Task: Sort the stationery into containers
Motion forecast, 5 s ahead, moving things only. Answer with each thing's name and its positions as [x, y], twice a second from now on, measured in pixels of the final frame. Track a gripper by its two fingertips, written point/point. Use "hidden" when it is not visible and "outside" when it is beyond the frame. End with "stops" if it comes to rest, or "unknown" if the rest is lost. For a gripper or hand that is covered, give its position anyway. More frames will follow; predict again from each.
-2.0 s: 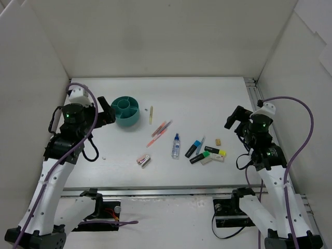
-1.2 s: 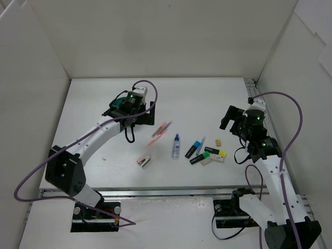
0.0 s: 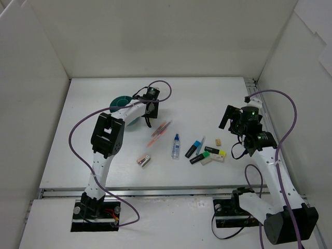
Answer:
pale yellow pen: [151, 115] [149, 112] [125, 102] [116, 119] [116, 118] [115, 116] [117, 116] stops
robot's left gripper: [149, 118]/[153, 118] [148, 114]/[149, 115] [125, 103]/[127, 103] [116, 123]/[117, 122] [117, 120]/[117, 119] [116, 118]/[116, 117] [114, 120]/[118, 111] [107, 112]/[121, 100] [133, 110]/[152, 114] [149, 113]/[163, 122] [150, 118]/[163, 127]
robot's right gripper: [223, 121]/[242, 127] [224, 121]/[244, 127] [229, 110]/[250, 115] [229, 110]/[250, 115] [233, 110]/[254, 116] [234, 110]/[255, 117] [235, 110]/[256, 117] [227, 111]/[248, 116] [214, 117]/[235, 120] [217, 124]/[237, 128] [216, 125]/[236, 129]

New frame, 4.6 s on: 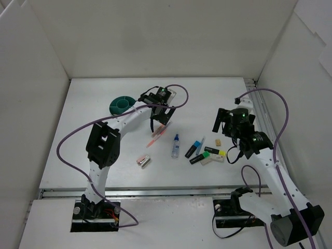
orange and grey pen: [159, 129] [159, 129] [159, 129] [158, 129] [153, 118] [147, 105] [120, 99] [108, 107] [110, 108] [112, 110] hidden
robot's left gripper: [148, 113]/[163, 122] [150, 118]/[163, 127] [153, 120]/[162, 126] [156, 123]/[160, 126] [158, 125]/[159, 126] [157, 112]/[158, 112] [115, 97]/[117, 97] [102, 98]/[103, 98] [104, 98]/[105, 97] [109, 101]/[110, 100] [108, 106]/[115, 101]

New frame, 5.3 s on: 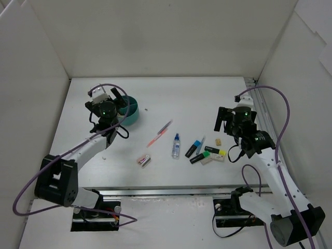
purple-grey pen: [164, 127] [164, 127] [164, 127] [164, 127] [163, 126] [162, 125] [144, 109] [122, 93] hidden hidden hidden
robot's left gripper: [101, 103]/[118, 94] [142, 90]/[159, 96] [160, 114]/[173, 123] [161, 120]/[169, 126] [166, 123]/[168, 125] [166, 123]/[167, 123] [164, 107]/[166, 107] [115, 88]/[117, 88] [106, 97]/[107, 96] [106, 101]/[107, 100] [105, 110]/[110, 106]
robot's right gripper: [218, 123]/[239, 126] [206, 122]/[226, 125] [222, 124]/[241, 131] [222, 126]/[241, 133] [223, 128]/[242, 135] [226, 127]/[245, 135] [226, 127]/[246, 134] [224, 127]/[244, 133] [222, 126]/[242, 131] stops

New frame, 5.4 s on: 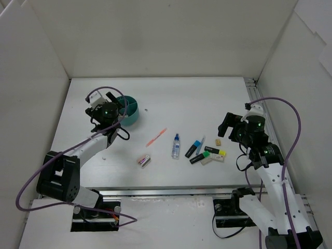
bright orange pen: [157, 137] [157, 137] [156, 137] [155, 137] [151, 125] [130, 107] [110, 102] [109, 102] hidden [112, 112] [112, 112]
robot's left gripper: [100, 109]/[113, 99] [136, 104]/[155, 109] [152, 128]/[166, 135] [157, 133]/[159, 134] [157, 130]/[158, 131] [129, 95]/[130, 96] [105, 96]/[106, 96] [107, 97]/[108, 97] [111, 106]/[113, 106] [99, 108]/[117, 100] [111, 114]/[131, 112]
robot's right gripper: [219, 127]/[239, 131] [216, 128]/[235, 132] [215, 129]/[234, 132] [217, 128]/[236, 133] [217, 128]/[237, 133] [217, 129]/[237, 133] [217, 129]/[236, 133] [216, 130]/[236, 133] [216, 130]/[235, 133] [214, 131]/[234, 134] [202, 131]/[219, 136]

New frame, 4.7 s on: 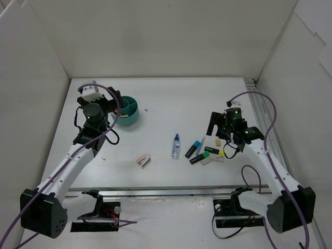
light blue pen: [200, 145] [200, 145] [199, 145] [186, 138] [173, 132] [164, 127] [160, 125] [152, 121] [124, 106] hidden hidden
robot's left gripper: [100, 97]/[119, 91] [111, 126]/[130, 124] [107, 128]/[126, 126] [118, 128]/[136, 128] [147, 123]/[157, 130] [162, 123]/[167, 132] [164, 123]/[165, 124] [157, 119]/[158, 120] [125, 102]/[127, 102] [108, 105]/[110, 105] [111, 104]/[112, 104]
robot's right gripper: [209, 130]/[227, 134] [203, 134]/[213, 138] [202, 139]/[206, 140] [201, 131]/[203, 131] [171, 121]/[172, 120] [160, 120]/[161, 119] [157, 118]/[158, 117] [154, 115]/[162, 107] [176, 107]/[191, 98] [182, 112]/[199, 103] [186, 113]/[202, 105]

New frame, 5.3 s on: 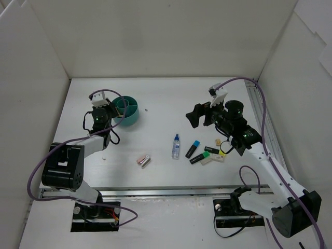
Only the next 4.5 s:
light blue pen: [110, 106] hidden hidden hidden [113, 114] [113, 114] [113, 114] hidden hidden hidden
black highlighter with blue cap: [192, 149] [192, 149] [192, 149] [192, 149] [192, 149] [188, 145] [175, 143] [166, 142] [163, 137] [150, 124]
robot's left gripper: [111, 103]/[113, 102] [105, 109]/[115, 105] [100, 106]/[117, 100] [109, 121]/[127, 119] [108, 132]/[126, 129] [108, 133]/[126, 130] [128, 127]/[142, 128] [148, 130]/[160, 133] [157, 131]/[160, 132] [154, 127]/[156, 128]
robot's right gripper: [187, 114]/[203, 107] [188, 115]/[204, 108] [190, 117]/[207, 112] [190, 128]/[208, 131] [185, 145]/[199, 148] [186, 145]/[191, 146] [168, 136]/[171, 133] [160, 142]/[161, 137] [157, 136]/[160, 131] [153, 137]/[163, 123]

